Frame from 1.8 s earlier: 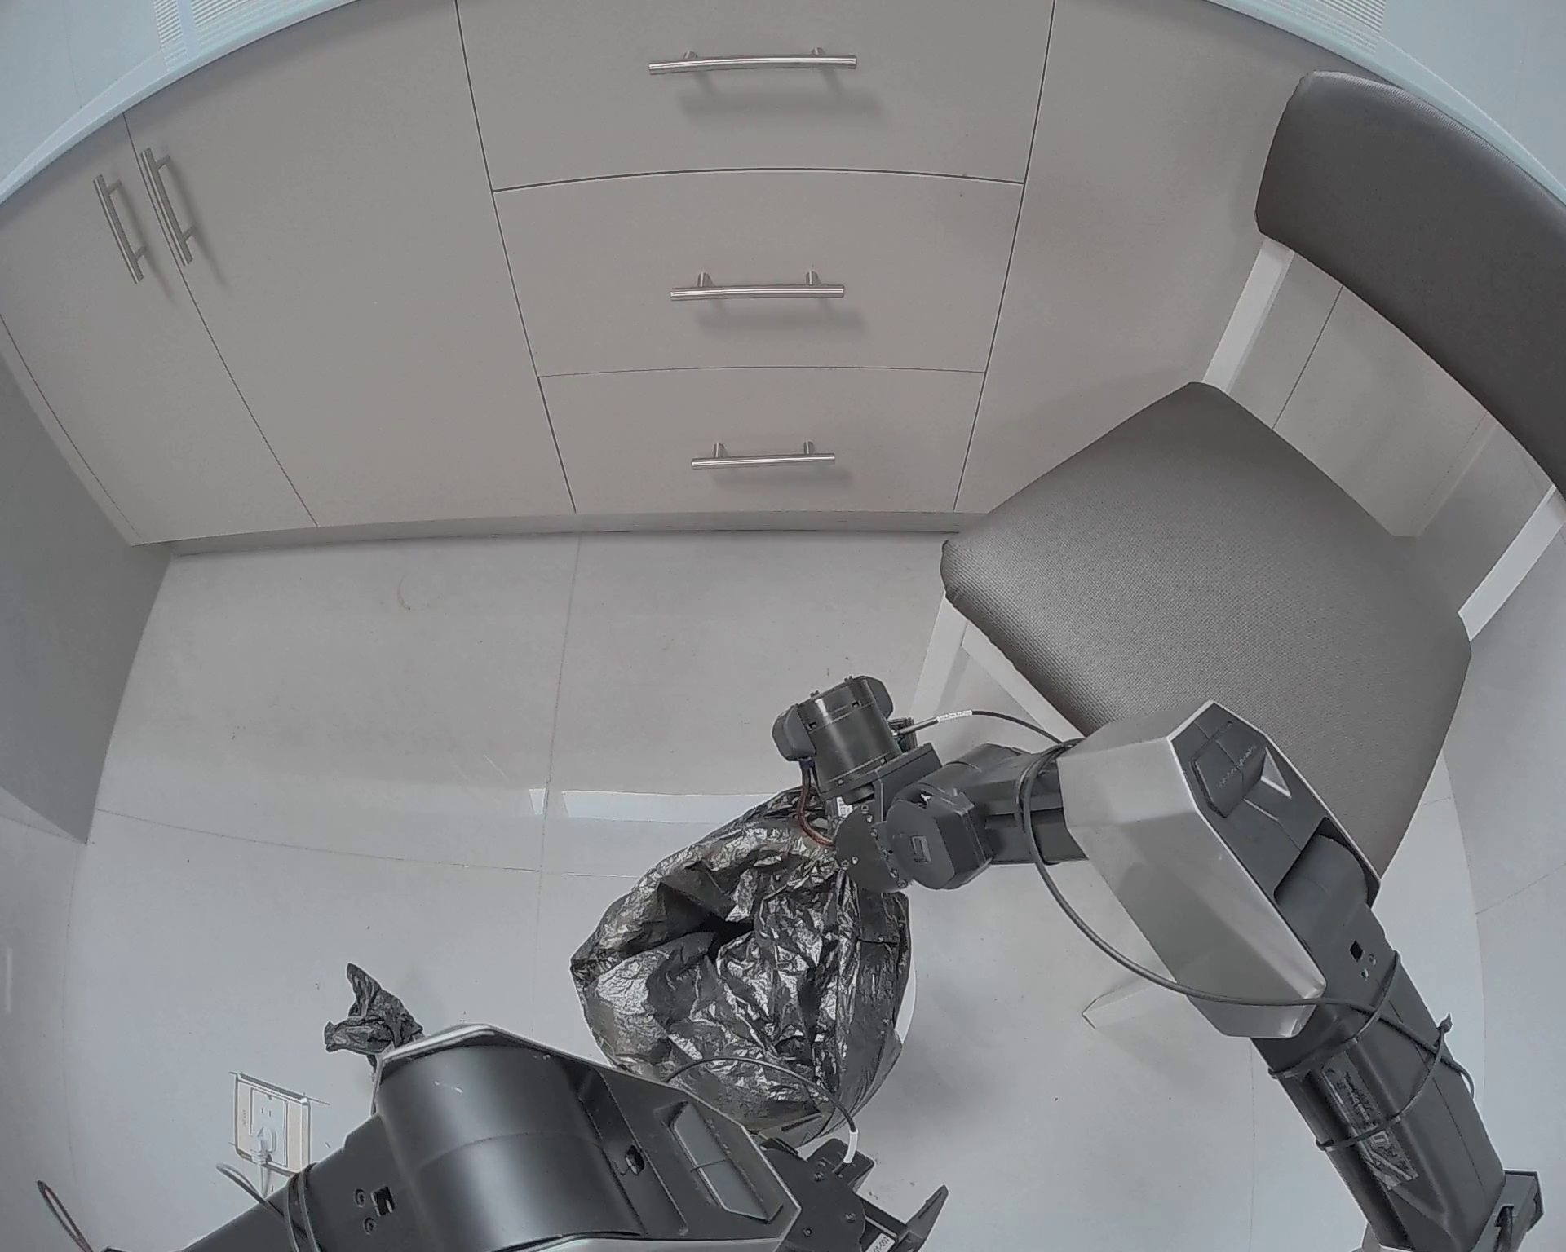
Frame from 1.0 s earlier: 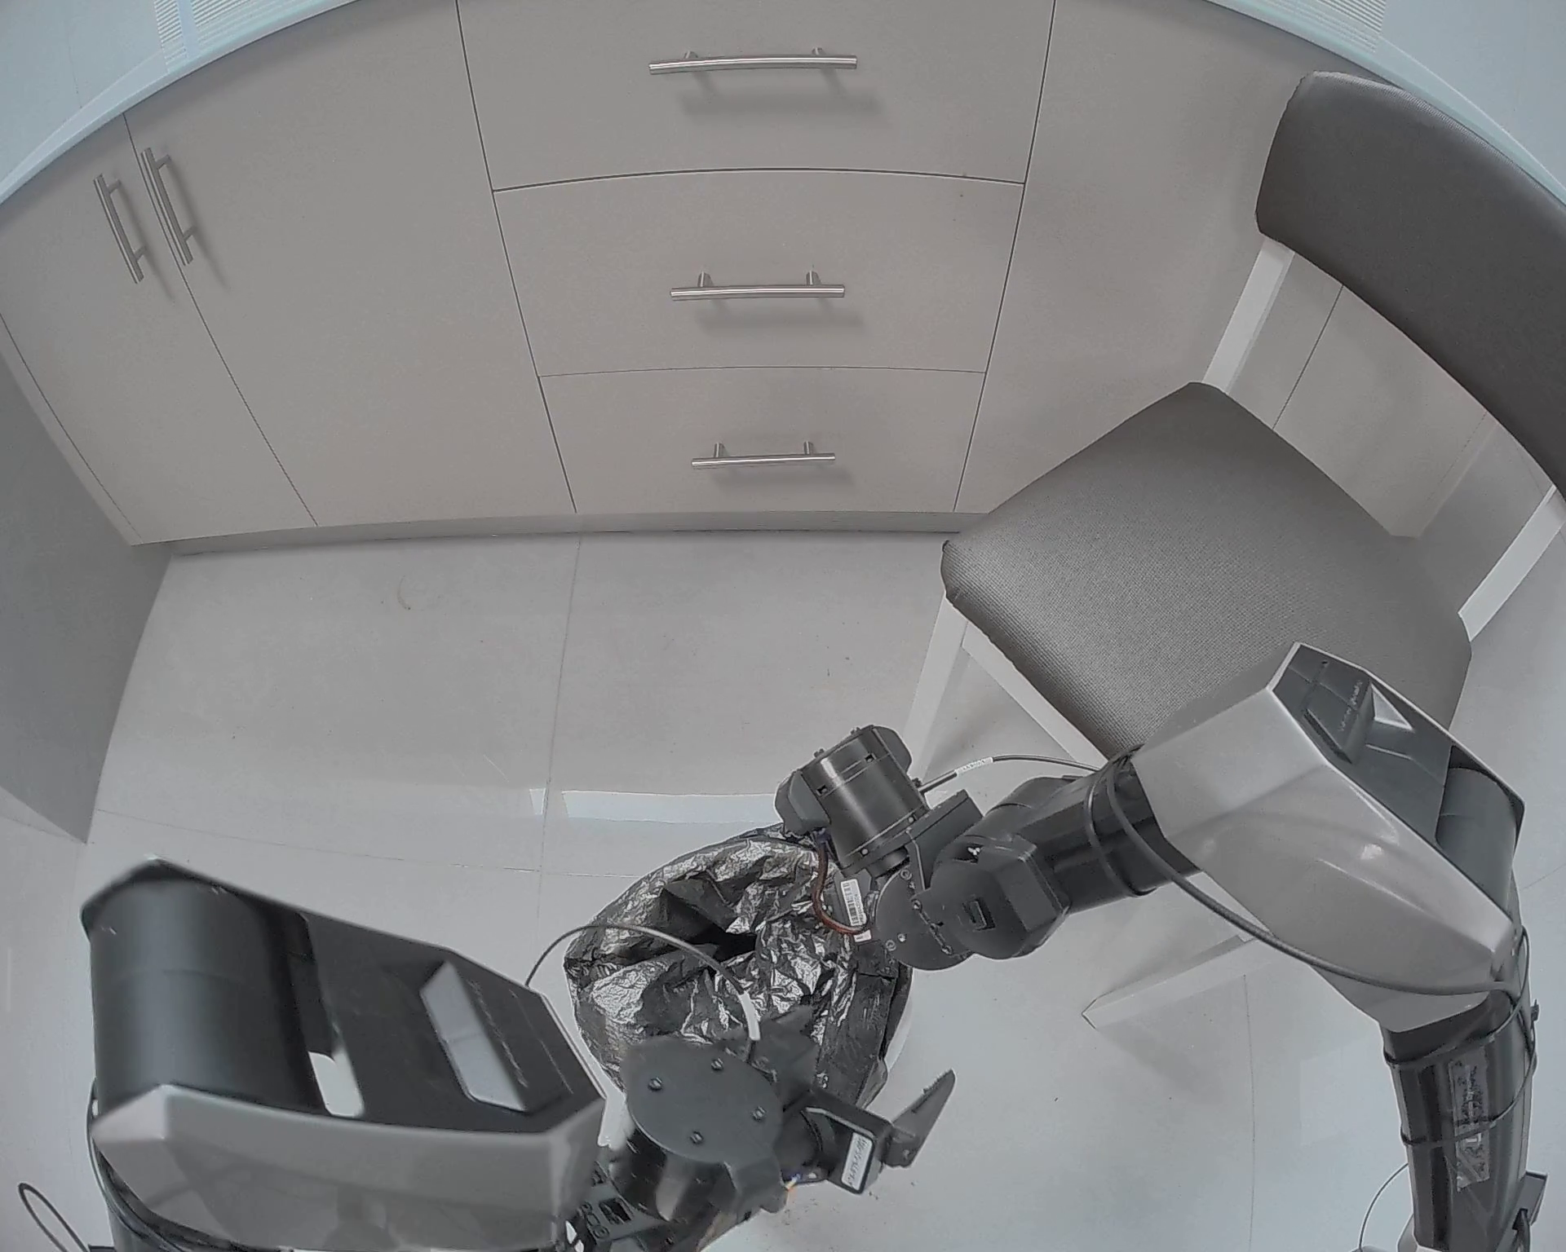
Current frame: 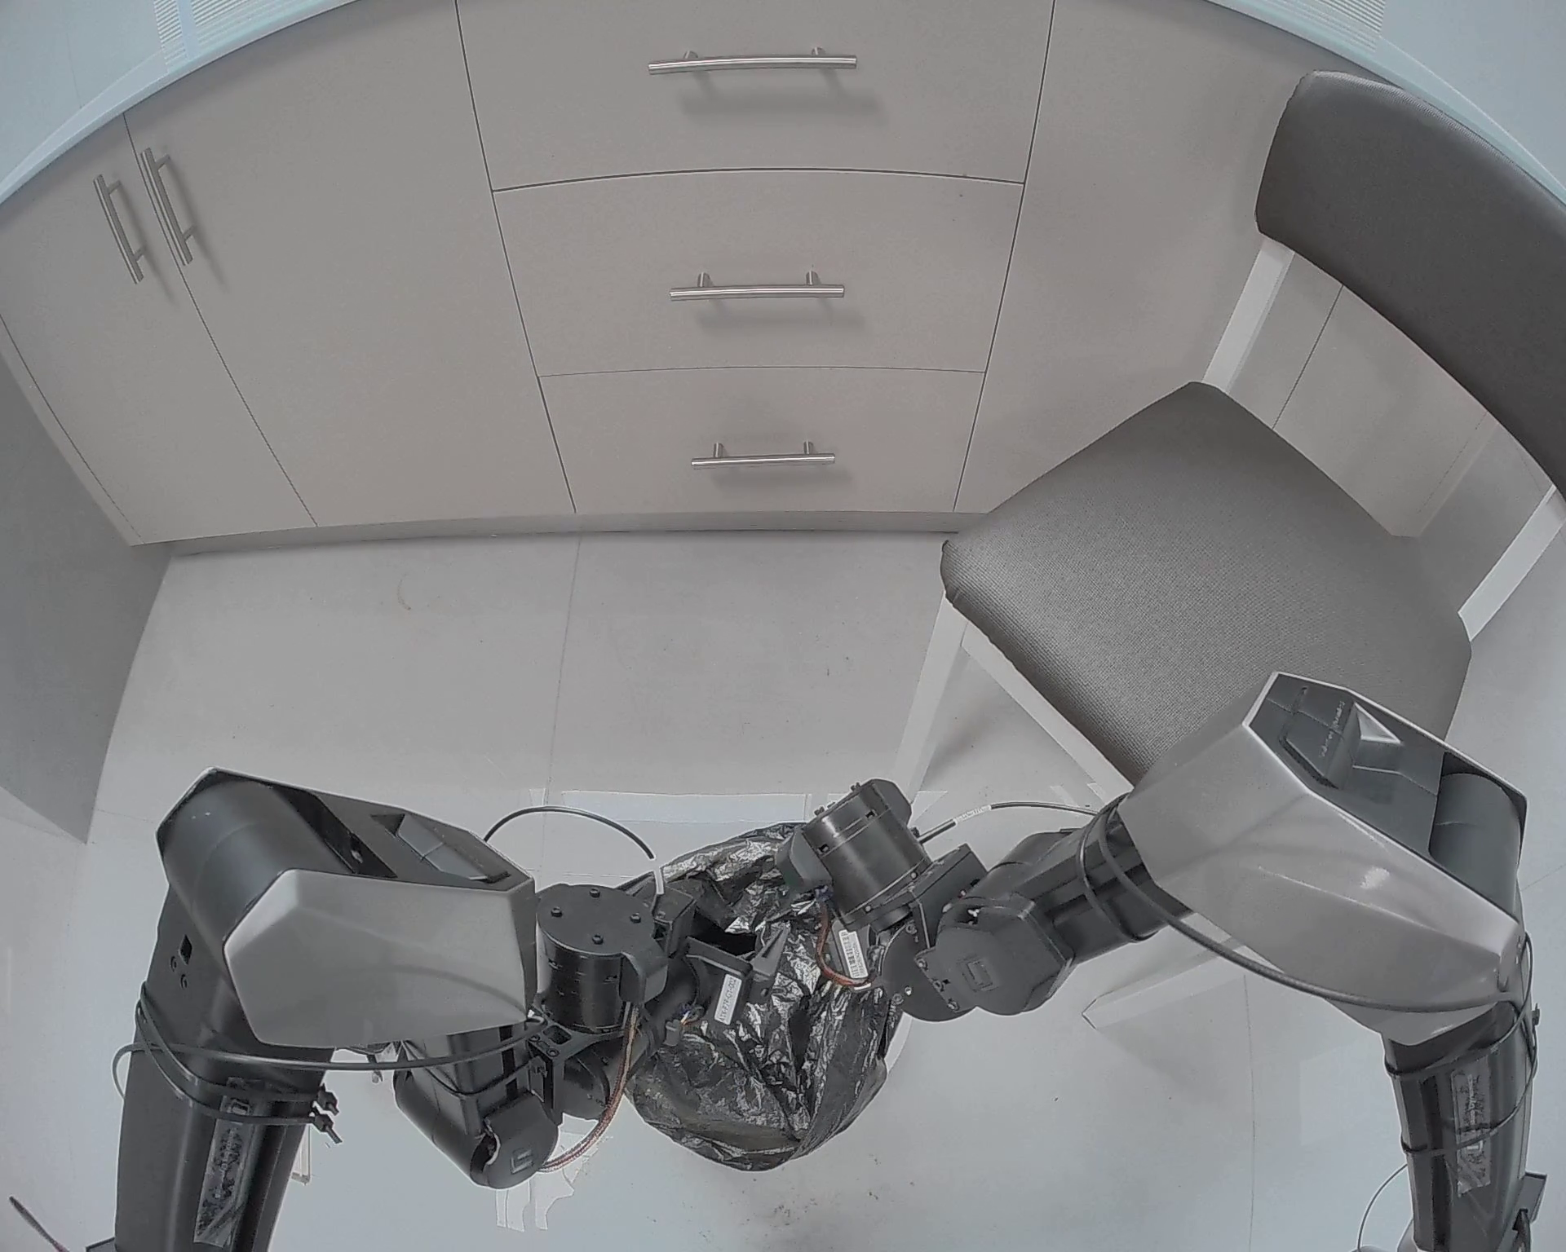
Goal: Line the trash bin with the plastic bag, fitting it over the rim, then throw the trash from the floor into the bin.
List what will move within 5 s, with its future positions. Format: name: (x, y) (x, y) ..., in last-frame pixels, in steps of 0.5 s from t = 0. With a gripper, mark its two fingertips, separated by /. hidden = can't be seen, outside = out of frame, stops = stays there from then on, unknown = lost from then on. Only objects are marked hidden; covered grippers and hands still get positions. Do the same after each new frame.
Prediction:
robot's left gripper: (659, 878)/(778, 927) (631, 890)/(744, 938) (623, 886)/(736, 931) (622, 887)/(735, 932) (624, 891)/(737, 936) (625, 895)/(738, 940) (625, 898)/(738, 943) (625, 899)/(737, 944) (612, 881)/(728, 916) (594, 868)/(708, 902) (568, 851)/(681, 878)
robot's right gripper: (851, 924)/(973, 886) (849, 971)/(972, 927) (876, 962)/(1000, 918) (915, 963)/(1035, 920) (943, 953)/(1061, 913) (949, 973)/(1066, 939) (962, 1019)/(1080, 983) (903, 1042)/(1032, 999) (840, 954)/(970, 911) (850, 946)/(968, 907) (878, 931)/(992, 897)

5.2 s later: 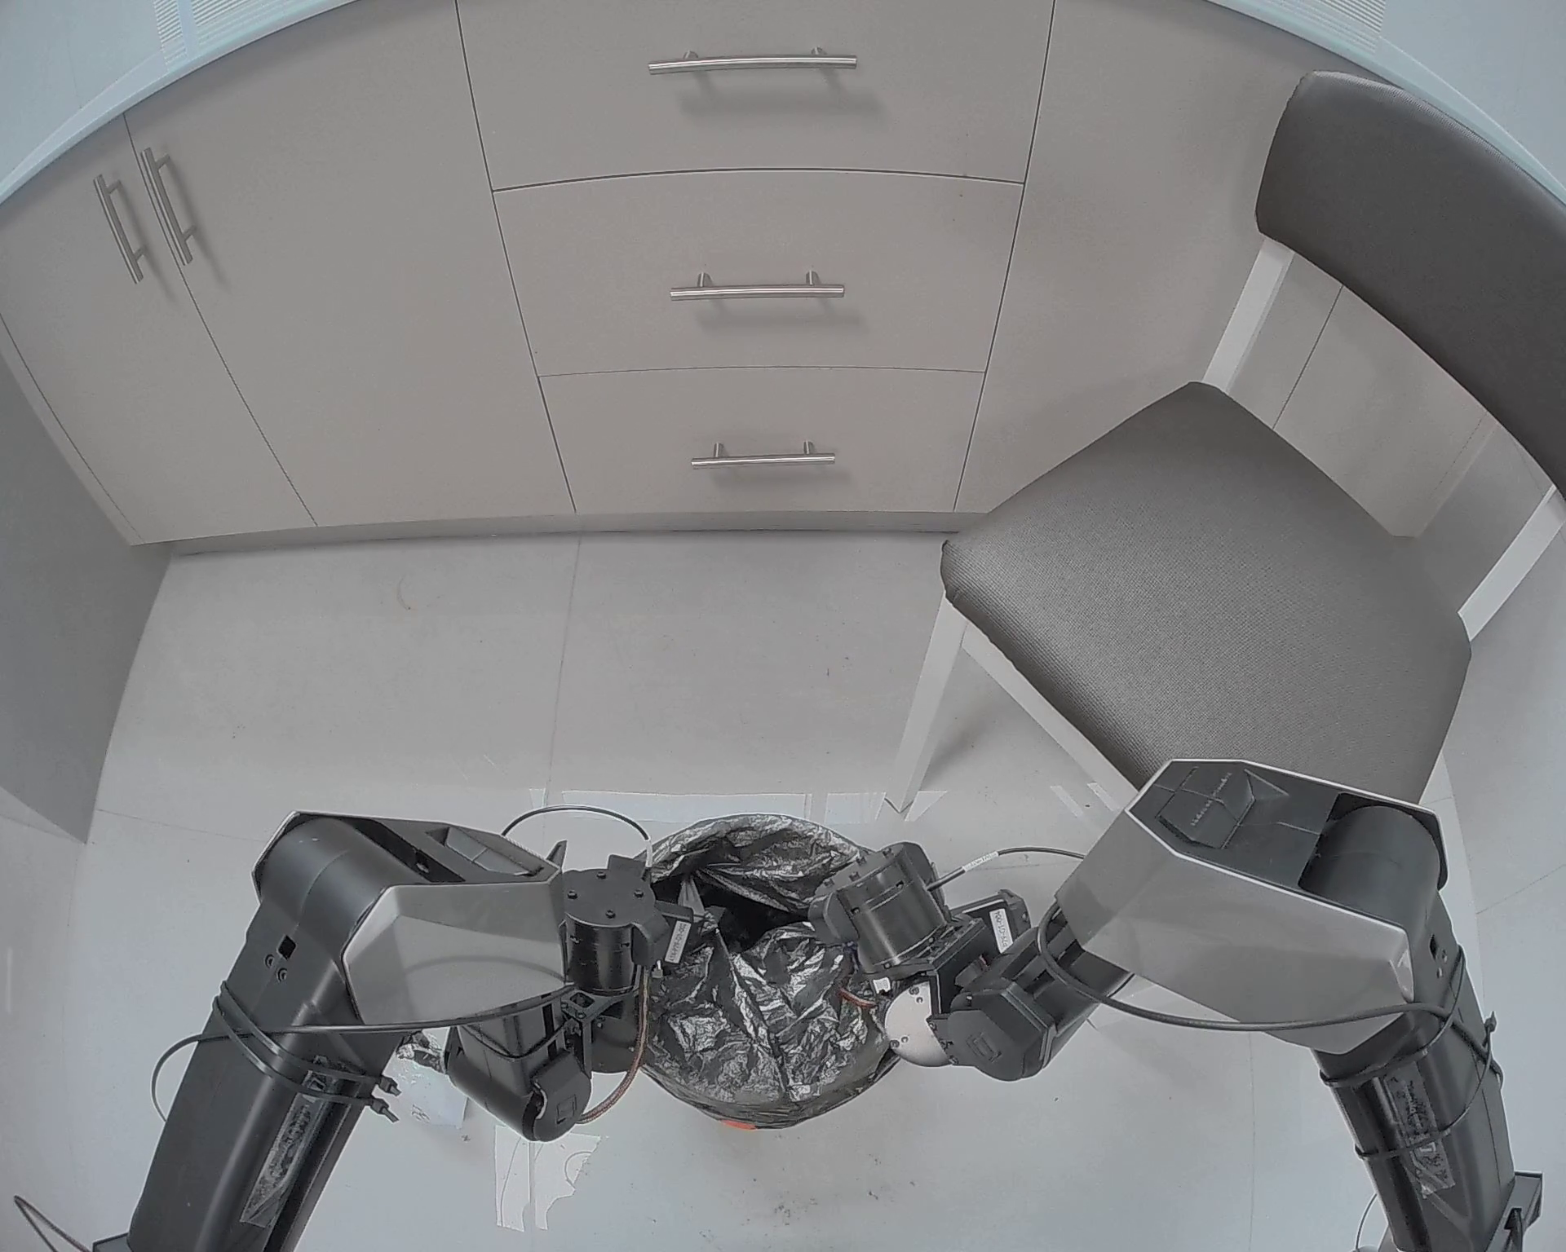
robot's left gripper: (567, 847)/(679, 873) (573, 845)/(689, 862) (584, 841)/(701, 858) (584, 843)/(701, 859) (583, 844)/(701, 860) (534, 784)/(664, 793) (355, 702)/(493, 696) (224, 717)/(328, 696) (235, 678)/(323, 659) (305, 889)/(388, 878) (356, 1059)/(437, 1041)
robot's right gripper: (885, 920)/(998, 887) (894, 907)/(1007, 877) (819, 961)/(943, 919) (777, 1006)/(901, 956) (766, 1014)/(886, 964) (744, 897)/(892, 853) (934, 593)/(1108, 603) (1176, 454)/(1310, 514) (1169, 482)/(1300, 540) (1146, 524)/(1278, 574) (1134, 545)/(1264, 592)

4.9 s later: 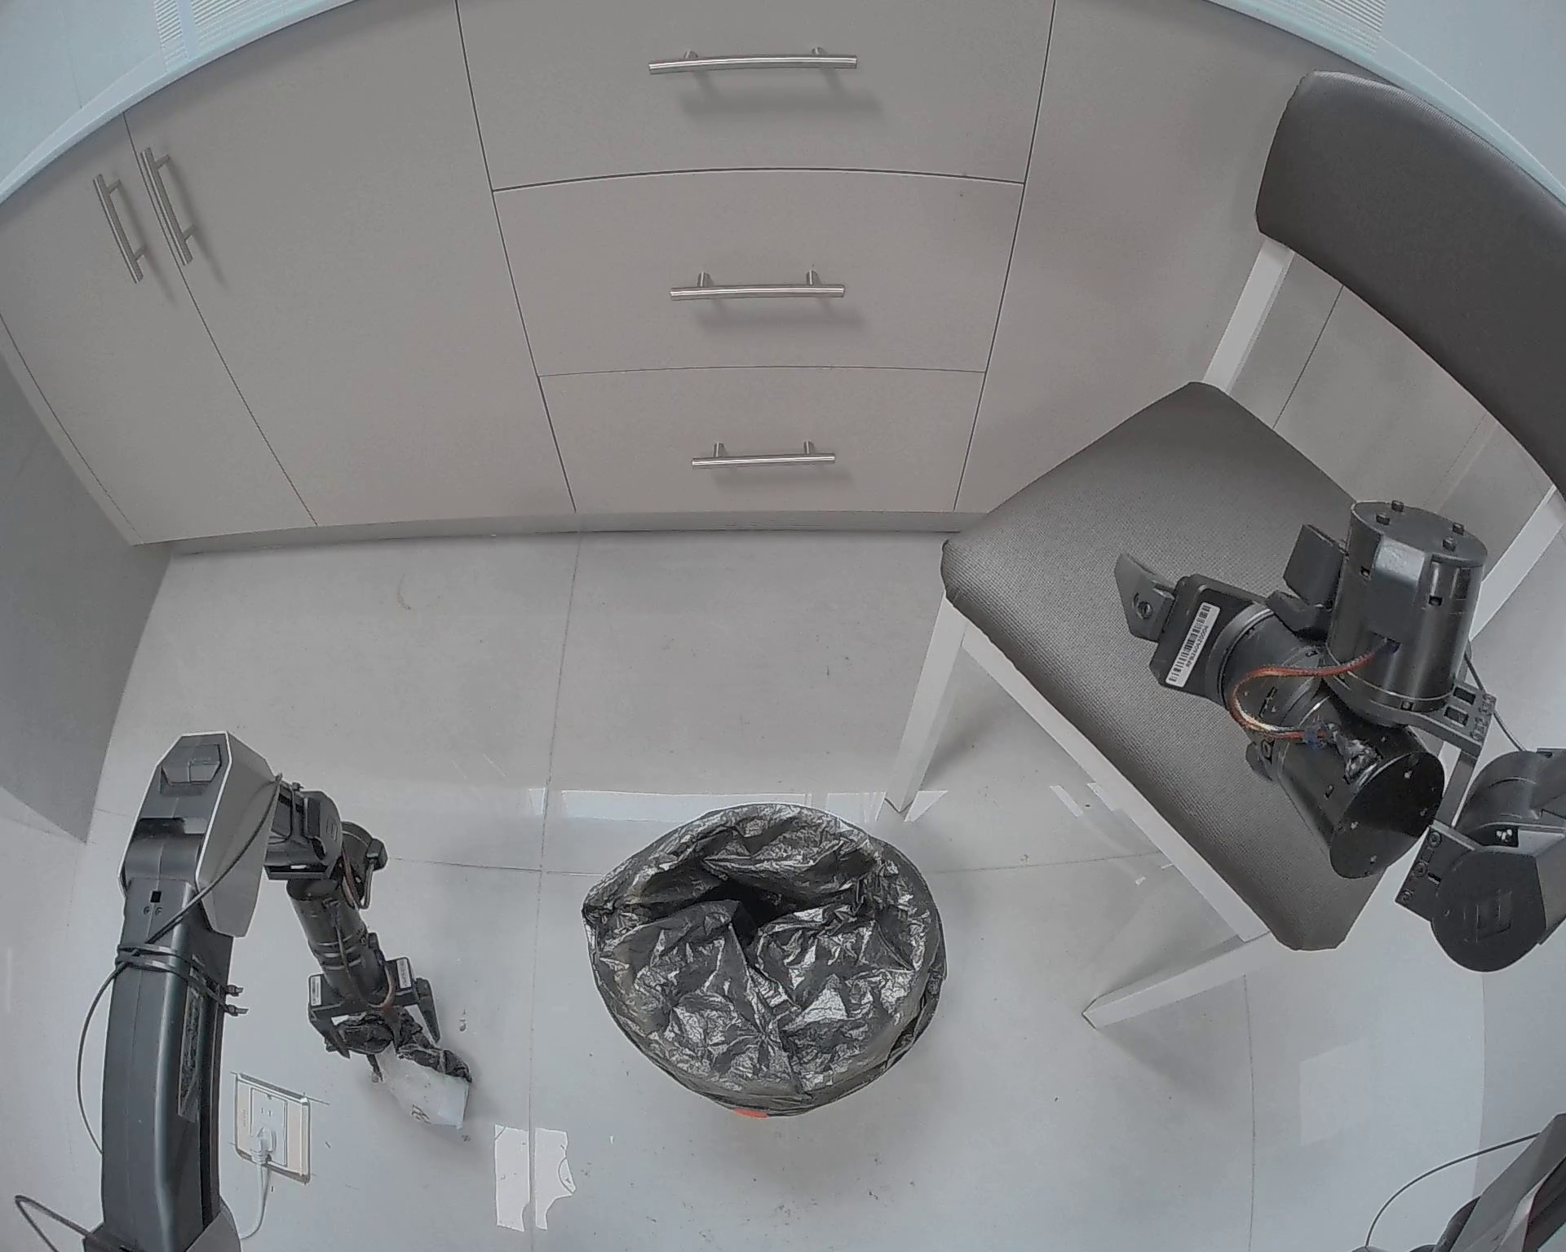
crumpled black and white wrapper: (404, 1051) (404, 1051) (406, 1047) (406, 970) (406, 893) (441, 824) (615, 786) (712, 807) (751, 865) (772, 921) (776, 944)
robot's left gripper: (348, 1049)/(432, 1032) (364, 1053)/(441, 1032) (369, 1050)/(446, 1030) (405, 1050)/(418, 1046) (408, 985)/(414, 983) (416, 787)/(423, 784) (615, 731)/(627, 729) (721, 798)/(733, 797) (755, 856)/(766, 855) (751, 903)/(818, 902) (713, 907)/(849, 910)
robot's right gripper: (1132, 548)/(1264, 595) (1116, 586)/(1246, 625) (1115, 592)/(1245, 631) (1115, 592)/(1244, 631) (1114, 593)/(1244, 631) (1118, 581)/(1247, 622) (1118, 578)/(1248, 619) (1115, 579)/(1244, 620) stops

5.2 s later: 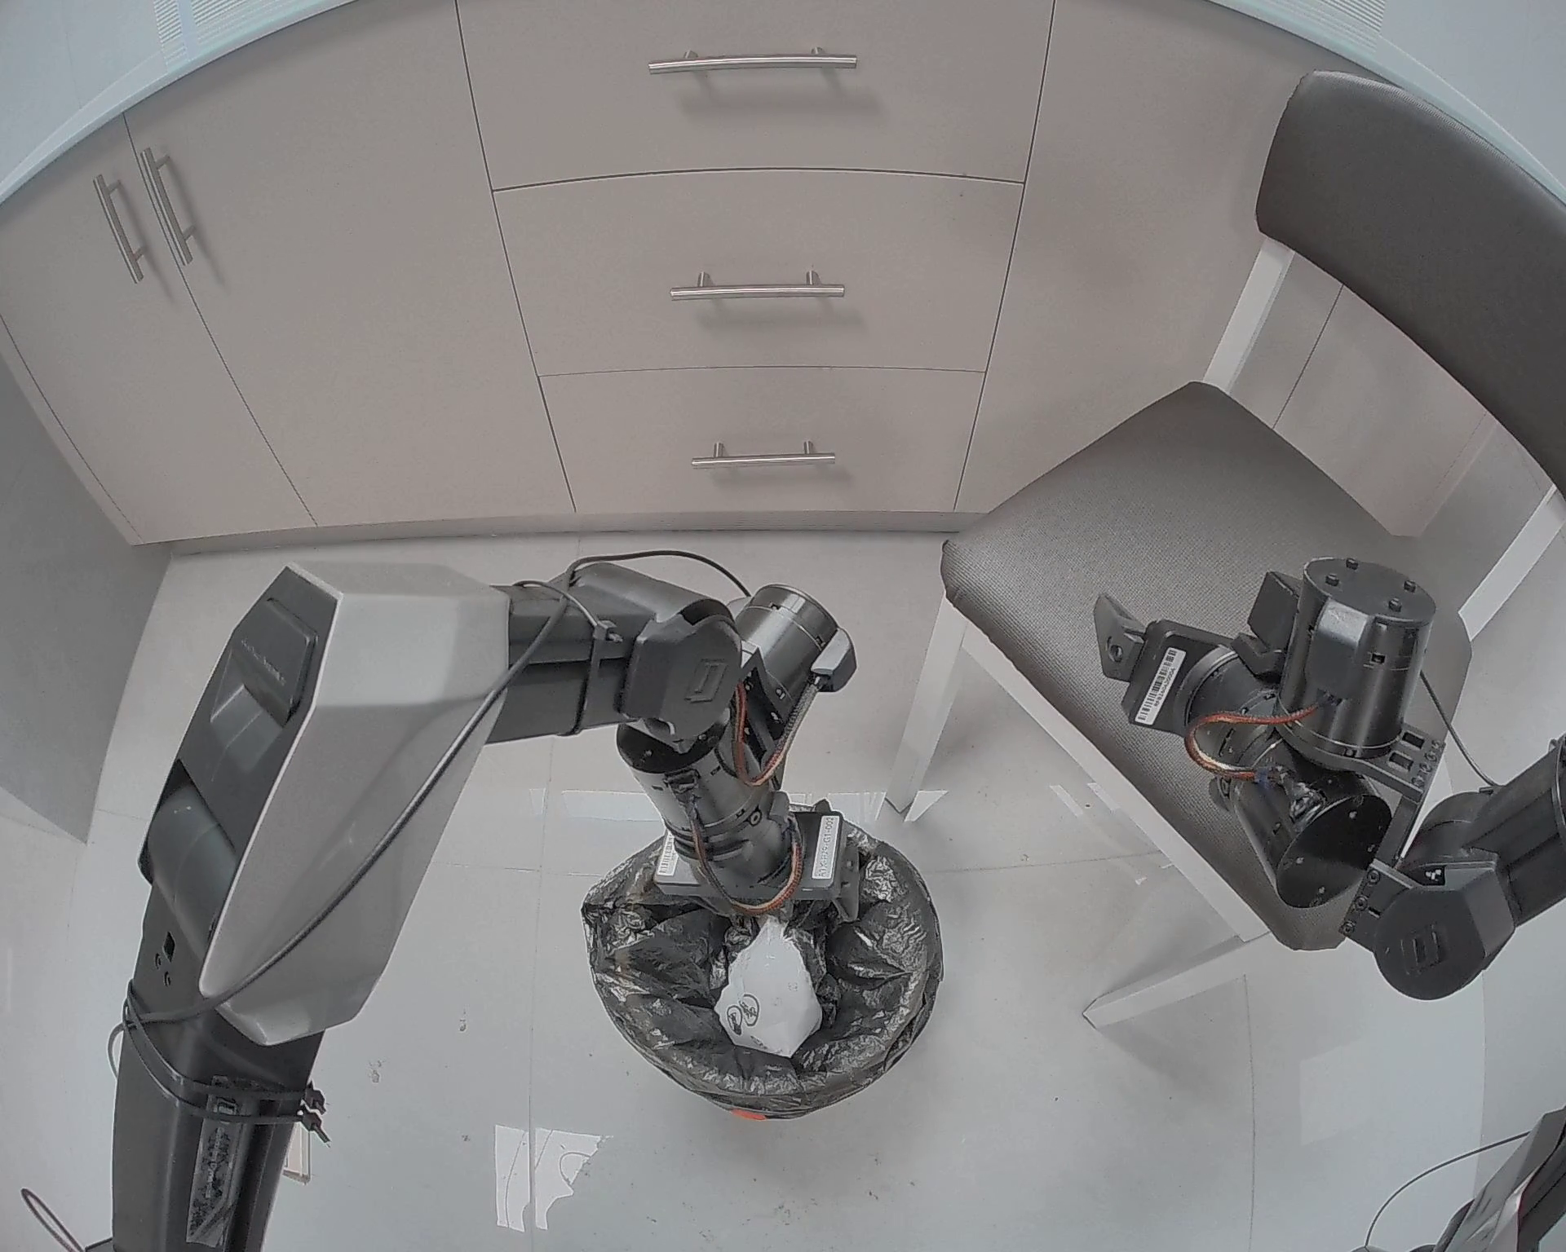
crumpled black and white wrapper: (776, 944) (776, 946) (770, 966) (765, 985) (761, 1000) stops
robot's left gripper: (731, 908)/(849, 911) (808, 910)/(813, 910) (797, 963)/(801, 963) (782, 993)/(786, 994) (776, 998)/(781, 999) (755, 968)/(760, 970) (694, 930)/(699, 932) (375, 813)/(381, 816) outside outside outside
robot's right gripper: (1111, 589)/(1241, 628) (1115, 577)/(1244, 619) (1114, 577)/(1241, 620) (1118, 561)/(1243, 610) (1120, 564)/(1245, 612) (1085, 576)/(1220, 610) (1110, 579)/(1254, 588) (1384, 452)/(1507, 472) outside outside outside

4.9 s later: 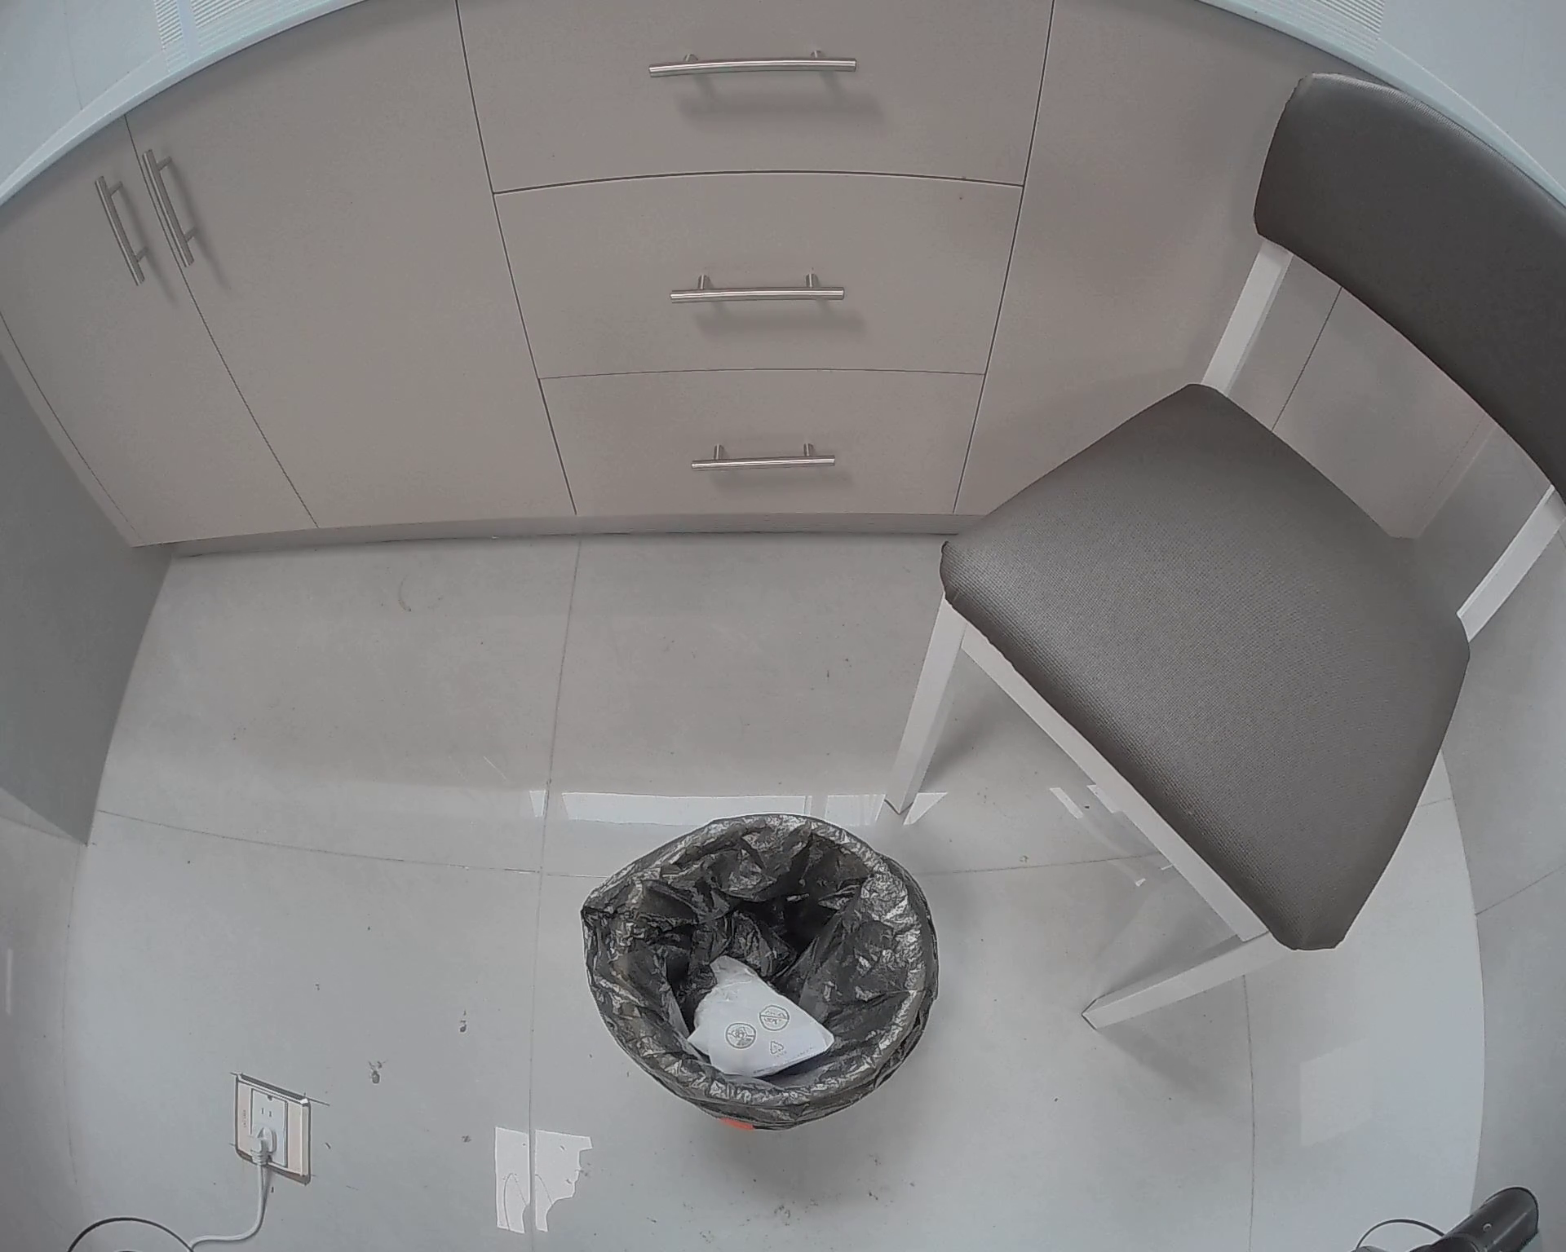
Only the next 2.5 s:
robot's left gripper: outside outside outside outside (96, 1061)/(100, 1063) (120, 1078)/(124, 1081)
robot's right gripper: outside (1513, 1012)/outside (1497, 1028)/outside (1468, 1058)/(1552, 1002) stops

